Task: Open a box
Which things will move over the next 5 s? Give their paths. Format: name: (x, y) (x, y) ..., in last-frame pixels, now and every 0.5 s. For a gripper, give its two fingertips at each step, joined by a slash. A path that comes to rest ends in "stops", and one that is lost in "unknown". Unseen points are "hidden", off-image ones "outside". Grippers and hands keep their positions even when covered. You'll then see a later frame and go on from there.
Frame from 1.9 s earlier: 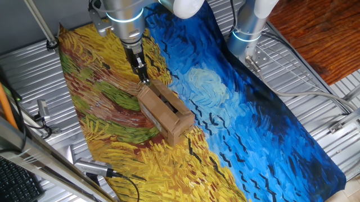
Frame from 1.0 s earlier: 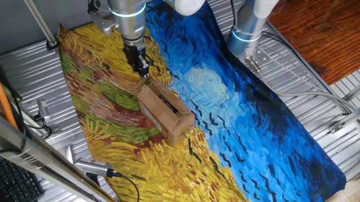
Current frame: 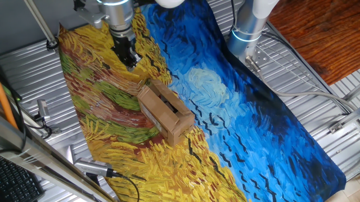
gripper: (129, 70)/(129, 70) (129, 73)/(129, 73) (134, 79)/(134, 79) (143, 84)/(143, 84) (143, 84)/(143, 84) (143, 84)/(143, 84) (143, 84)/(143, 84) (141, 81)/(141, 81) (146, 87)/(146, 87) (153, 90)/(153, 90) (160, 88)/(160, 88)

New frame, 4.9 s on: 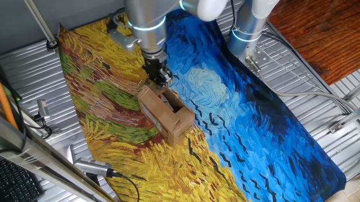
gripper: (158, 88)/(158, 88) (167, 84)/(167, 84) (168, 86)/(168, 86) (168, 86)/(168, 86) (168, 84)/(168, 84) (163, 87)/(163, 87) (155, 92)/(155, 92) (145, 100)/(145, 100) (138, 108)/(138, 108) (139, 109)/(139, 109) (147, 106)/(147, 106)

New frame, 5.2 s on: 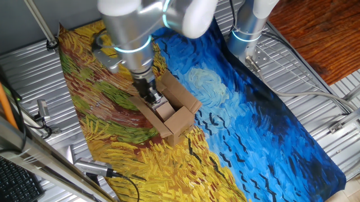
gripper: (150, 105)/(150, 105) (159, 100)/(159, 100) (156, 96)/(156, 96) (148, 82)/(148, 82) (144, 83)/(144, 83) (146, 86)/(146, 86) (150, 86)/(150, 86) (158, 99)/(158, 99) (161, 101)/(161, 101) (161, 101)/(161, 101) (165, 107)/(165, 107)

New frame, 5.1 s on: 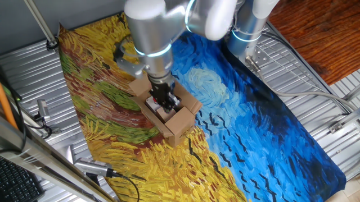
gripper: (168, 113)/(168, 113) (175, 122)/(175, 122) (177, 120)/(177, 120) (180, 120)/(180, 120) (181, 120)/(181, 120) (181, 121)/(181, 121) (181, 120)/(181, 120) (181, 120)/(181, 120) (178, 115)/(178, 115) (177, 116)/(177, 116) (183, 118)/(183, 118)

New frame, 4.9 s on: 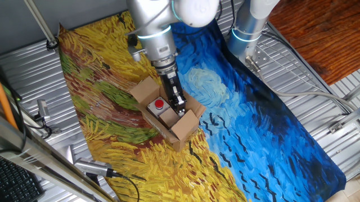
gripper: (182, 117)/(182, 117) (184, 118)/(184, 118) (183, 118)/(183, 118) (183, 118)/(183, 118) (183, 119)/(183, 119) (183, 119)/(183, 119) (185, 122)/(185, 122) (190, 129)/(190, 129) (195, 133)/(195, 133) stops

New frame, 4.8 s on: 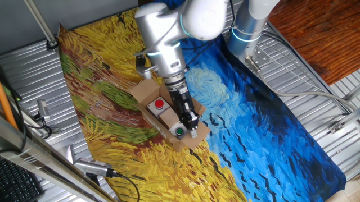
gripper: (194, 135)/(194, 135) (195, 130)/(195, 130) (186, 114)/(186, 114) (180, 105)/(180, 105) (179, 103)/(179, 103) (174, 104)/(174, 104) (154, 87)/(154, 87) (152, 86)/(152, 86) (157, 90)/(157, 90) (141, 72)/(141, 72) (134, 64)/(134, 64)

